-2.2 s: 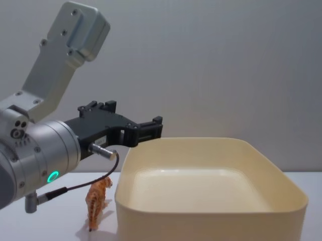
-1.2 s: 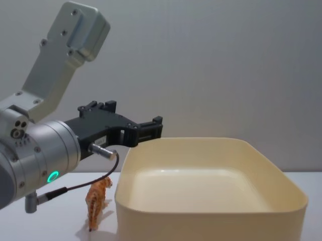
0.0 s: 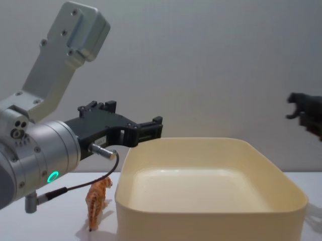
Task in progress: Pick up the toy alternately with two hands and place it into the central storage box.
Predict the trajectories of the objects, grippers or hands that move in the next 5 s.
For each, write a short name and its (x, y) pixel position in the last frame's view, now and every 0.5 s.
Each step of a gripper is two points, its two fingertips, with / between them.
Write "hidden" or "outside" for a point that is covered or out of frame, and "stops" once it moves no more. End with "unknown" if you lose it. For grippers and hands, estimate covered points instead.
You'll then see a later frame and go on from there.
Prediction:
black toy panther: (312, 108) (278, 145) (244, 182) (230, 197) stops
right gripper: (301, 118)/(312, 110) (258, 122)/(277, 114) (215, 126)/(241, 118) (228, 123)/(260, 116) (263, 119)/(297, 112) outside outside outside outside outside (317, 203)/(321, 194)

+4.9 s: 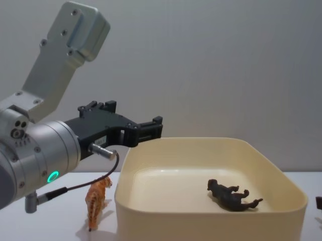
black toy panther: (230, 197) (230, 197) (230, 197) (230, 197) (225, 197) (221, 196) (217, 196) stops
yellow toy animal: hidden (318, 179) (303, 145) (289, 111) (279, 143) (270, 174) (263, 199) stops
left gripper: (158, 122)/(112, 106) (158, 122)/(112, 106) (158, 122)/(112, 106) (158, 122)/(112, 106) (158, 123)/(112, 106) (158, 123)/(111, 107) (153, 126)/(107, 111) (128, 150)/(81, 136) (102, 180)/(55, 167) (103, 195)/(59, 182) (107, 201)/(68, 189)
right gripper: (317, 203)/(321, 194) outside outside (278, 111)/(292, 106) (269, 109)/(290, 104) (260, 108)/(289, 101) (257, 105)/(291, 98) (267, 102)/(302, 95) (271, 100)/(307, 94) stops

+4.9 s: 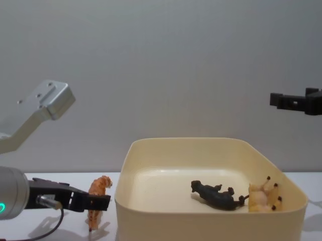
orange striped toy tiger: (98, 200) (98, 200) (92, 197) (87, 187) (82, 156) (97, 139) (118, 127) (138, 115) (144, 142) (153, 194) (153, 194)
left gripper: (107, 202)/(66, 189) (109, 198)/(74, 188) (102, 195)/(88, 190) (96, 185)/(83, 180) (90, 155)/(77, 149) (105, 139)/(92, 132) (125, 127)/(113, 119) (145, 115)/(133, 107) (153, 129)/(142, 119) (159, 139)/(140, 120) (160, 141)/(139, 120)

